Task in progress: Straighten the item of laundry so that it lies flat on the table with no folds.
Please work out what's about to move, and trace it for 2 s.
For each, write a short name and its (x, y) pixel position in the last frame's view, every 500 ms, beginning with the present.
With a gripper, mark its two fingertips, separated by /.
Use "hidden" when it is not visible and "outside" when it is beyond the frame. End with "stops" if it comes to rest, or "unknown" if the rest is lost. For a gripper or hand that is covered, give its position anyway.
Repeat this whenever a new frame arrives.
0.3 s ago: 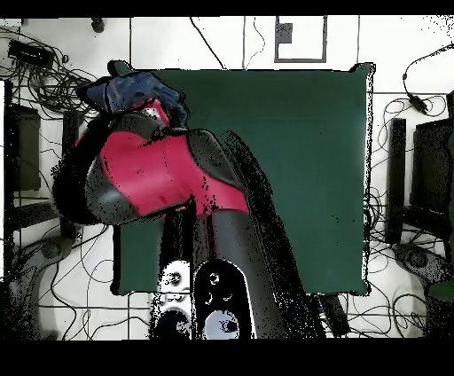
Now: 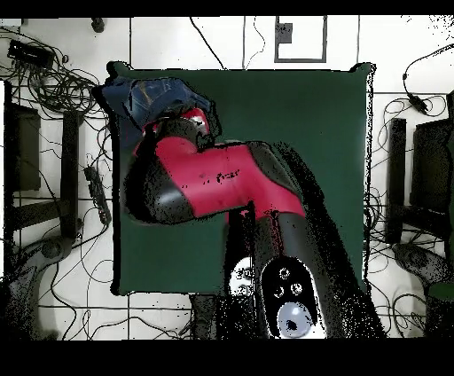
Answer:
blue jeans: (152, 110) (163, 114) (171, 118) (177, 120) (181, 121)
gripper: (199, 110)/(200, 110) (225, 126)/(225, 126) (239, 134)/(240, 134) (254, 134)/(254, 134) (279, 141)/(279, 141)

